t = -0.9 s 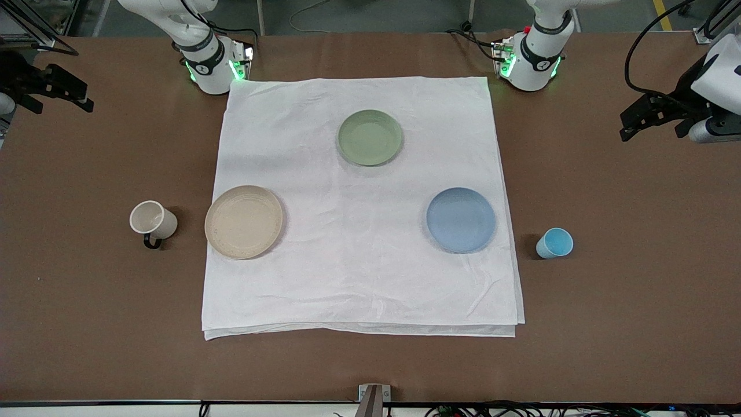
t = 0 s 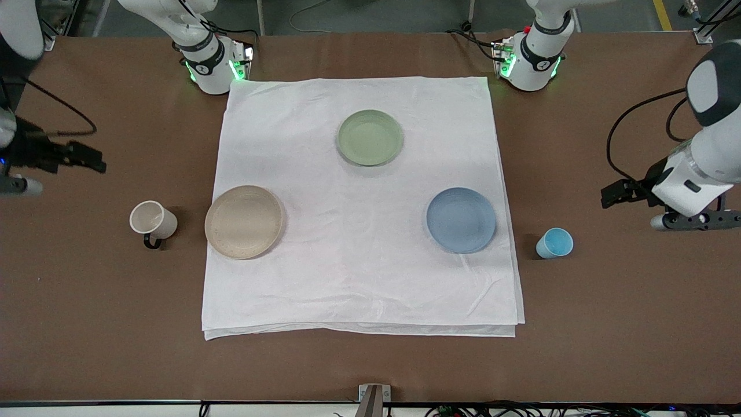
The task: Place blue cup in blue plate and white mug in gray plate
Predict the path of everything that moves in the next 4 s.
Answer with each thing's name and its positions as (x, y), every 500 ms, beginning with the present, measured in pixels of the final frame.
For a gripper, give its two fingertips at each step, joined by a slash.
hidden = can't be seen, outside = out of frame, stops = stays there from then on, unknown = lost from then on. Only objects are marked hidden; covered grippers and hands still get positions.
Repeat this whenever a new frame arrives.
white mug with black handle: (153, 221) (153, 221) (155, 219) (174, 212) (242, 203) (248, 206) stops
blue cup: (555, 243) (555, 243) (555, 243) (550, 240) (525, 235) (471, 217) stops
robot's left gripper: (604, 204)/(646, 202) (576, 230)/(608, 227) (562, 240)/(584, 238) (563, 241)/(567, 241) (535, 236)/(537, 236) (481, 215)/(482, 215) (481, 225)/(499, 222) (569, 208)/(608, 198) (618, 163)/(666, 158)
robot's right gripper: (59, 168)/(104, 167) (110, 241)/(143, 244) (145, 238)/(166, 239) (157, 229)/(163, 230) (236, 220)/(242, 222) (232, 224)/(243, 227) (184, 209)/(217, 217) (72, 193)/(113, 193) (36, 175)/(80, 175)

